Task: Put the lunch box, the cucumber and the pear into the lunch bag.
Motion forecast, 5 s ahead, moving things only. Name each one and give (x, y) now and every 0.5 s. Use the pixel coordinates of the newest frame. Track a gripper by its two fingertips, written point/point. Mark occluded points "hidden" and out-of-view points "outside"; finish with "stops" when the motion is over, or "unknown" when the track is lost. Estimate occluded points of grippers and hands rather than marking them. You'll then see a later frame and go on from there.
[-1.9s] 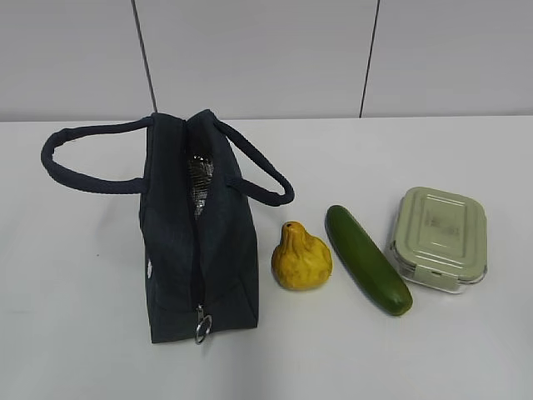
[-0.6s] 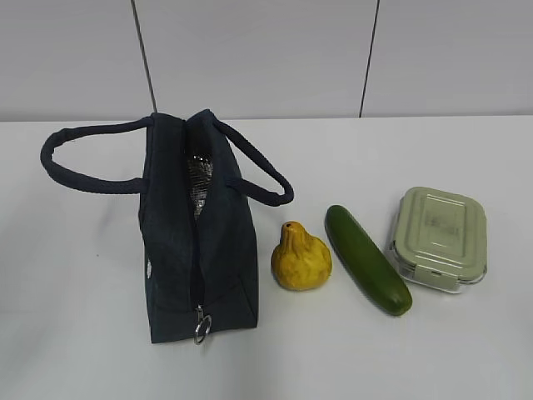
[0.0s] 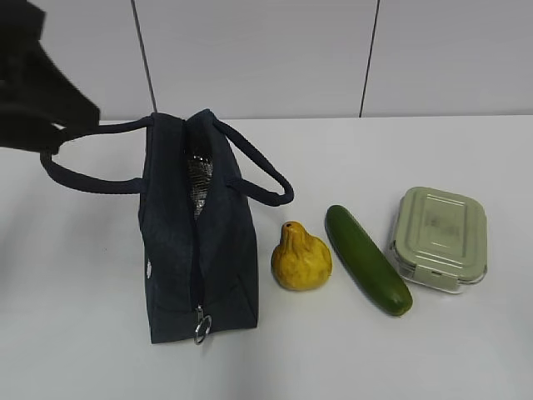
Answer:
dark blue lunch bag: (197, 227) (197, 227) (197, 226) (190, 223) (190, 210) (188, 210) (186, 212) stops
robot's left gripper: (62, 142)/(94, 124) (131, 138)/(164, 122) (145, 188)/(177, 176) (160, 181)/(161, 181) (162, 171)/(162, 170) (157, 173)/(157, 172) (155, 174)/(155, 174) stops
robot's right gripper: outside outside outside outside outside outside outside (479, 243)/(513, 257) (480, 238)/(507, 258) (467, 233)/(492, 254) (450, 237)/(479, 265)

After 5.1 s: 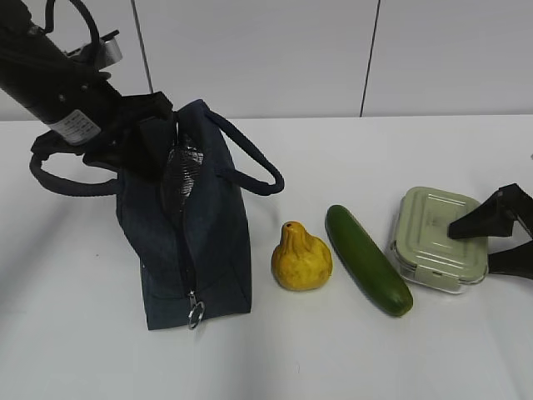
dark blue lunch bag: (185, 214) (185, 214) (186, 214) (196, 210) (214, 194) (219, 192) (218, 190) (212, 178) (208, 173) (219, 184) (225, 203)
green-lidded lunch box: (439, 239) (434, 239) (421, 228) (409, 157) (337, 47) (277, 72) (270, 124) (259, 152) (223, 152) (227, 187) (241, 226)
yellow pear: (301, 258) (301, 258) (301, 258) (301, 258) (302, 258) (302, 258) (302, 258) (302, 258) (302, 258) (311, 264) (318, 266)
robot's left gripper: (154, 176)/(155, 176) (154, 177)/(154, 177) (154, 177)/(154, 177) (178, 167)/(178, 167) (200, 150)/(200, 150) (203, 147)/(203, 147) (203, 146)/(203, 146) (230, 118)/(230, 118) (233, 116)/(233, 116) (232, 110)/(232, 110) (215, 127)/(215, 127)
robot's right gripper: (449, 237)/(477, 265) (437, 234)/(457, 262) (435, 229)/(447, 250) (426, 158)/(434, 181) (353, 18)/(360, 51) (294, 55)/(308, 84) (300, 131)/(318, 152) (268, 144)/(290, 163) (212, 137)/(236, 156) (199, 132)/(230, 162) (227, 138)/(261, 163)

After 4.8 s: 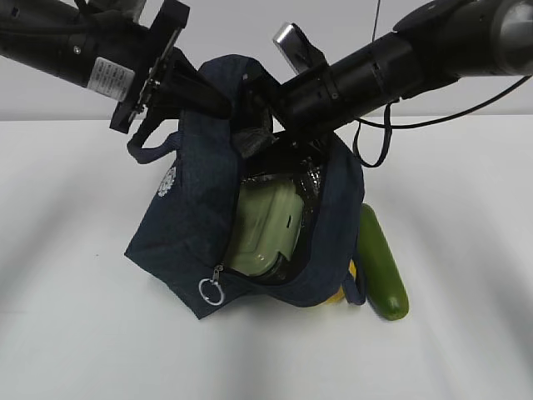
dark blue lunch bag: (243, 200) (200, 208) (192, 209) (185, 209) (178, 210) stops
green-lidded lunch box: (257, 227) (218, 225) (209, 224) (200, 224) (192, 223) stops
green cucumber: (377, 262) (376, 261) (375, 261) (373, 261) (371, 262) (370, 262) (366, 207) (283, 198) (200, 190) hidden hidden
yellow pear: (326, 273) (306, 256) stops
robot's left gripper: (231, 114)/(231, 114) (188, 138)/(188, 138) (167, 150)/(167, 150) stops
robot's right gripper: (205, 140)/(238, 169) (282, 148)/(320, 159) (363, 227)/(406, 221) (344, 258)/(384, 251) (341, 254)/(380, 244) (343, 258)/(372, 252) (339, 201)/(367, 195) (232, 98)/(262, 113) (178, 167)/(208, 183) (165, 157)/(211, 178) (253, 101)/(295, 98)

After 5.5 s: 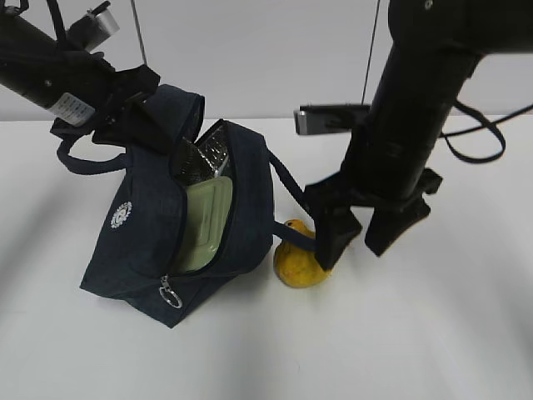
yellow pear: (304, 256) (304, 256) (304, 256) (304, 256) (304, 256) (304, 256) (304, 256) (304, 256) (305, 257) (328, 277) (296, 217)
robot's right gripper: (327, 268)/(367, 254) (289, 319)/(328, 308) (246, 294)/(282, 283) (248, 274)/(283, 263) (258, 251)/(293, 236) (271, 226)/(304, 207) (273, 241)/(306, 221) (277, 255)/(309, 234) (281, 251)/(305, 235) (308, 275)/(328, 254) (289, 190)/(312, 172)

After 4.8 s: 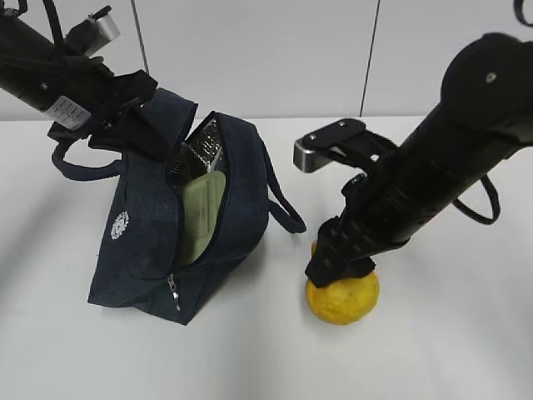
dark blue lunch bag: (181, 208) (182, 208) (184, 209) (186, 210) (187, 210) (204, 202) (250, 190) (306, 192) (305, 206) stops
green-lidded lunch box: (192, 219) (195, 219) (196, 221) (200, 221) (203, 222) (216, 216) (254, 207) (307, 205) (310, 218) stops
yellow pear: (341, 288) (247, 141) (206, 168) (204, 186) (202, 200) (210, 195) (243, 189) (298, 192) (293, 210) (291, 217) (291, 217)
robot's left gripper: (166, 156)/(166, 156) (167, 154)/(167, 154) (168, 153)/(168, 153) (168, 152)/(168, 152) (168, 152)/(168, 152) (171, 150)/(171, 150) (253, 133)/(253, 133) (272, 159)/(272, 159) (265, 171)/(265, 171) (253, 166)/(253, 166) (253, 166)/(253, 166)
robot's right gripper: (318, 279)/(337, 256) (228, 116)/(255, 107) (181, 140)/(213, 135) (240, 133)/(274, 128) (242, 174)/(270, 179) (251, 181)/(252, 181) (314, 117)/(315, 117) (327, 135)/(328, 135) (308, 151)/(314, 151) (302, 98)/(332, 100) (340, 196)/(363, 177)

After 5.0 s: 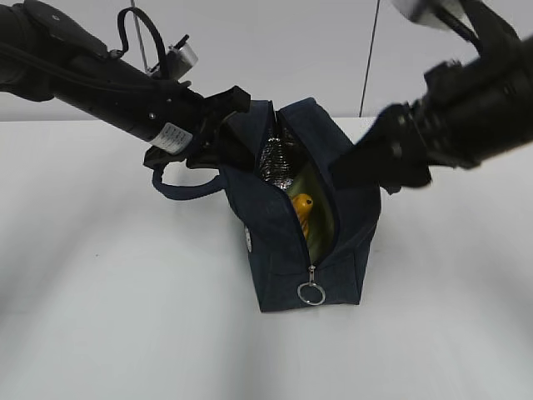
robot's left gripper: (253, 166)/(253, 166) (254, 169)/(254, 169) (254, 170)/(254, 170) (253, 172)/(253, 172) (252, 174)/(252, 174) (252, 176)/(252, 176) (253, 178)/(253, 178) (239, 187)/(270, 175) (239, 156)/(273, 147) (239, 151)/(271, 143) (237, 155)/(273, 129)
robot's right gripper: (338, 181)/(362, 166) (350, 298)/(364, 260) (325, 333)/(336, 297) (311, 336)/(321, 301) (303, 320)/(311, 299) (308, 313)/(308, 313) (327, 297)/(327, 297) (332, 285)/(332, 285) (321, 238)/(321, 238) (312, 143)/(312, 143) (307, 126)/(307, 126)

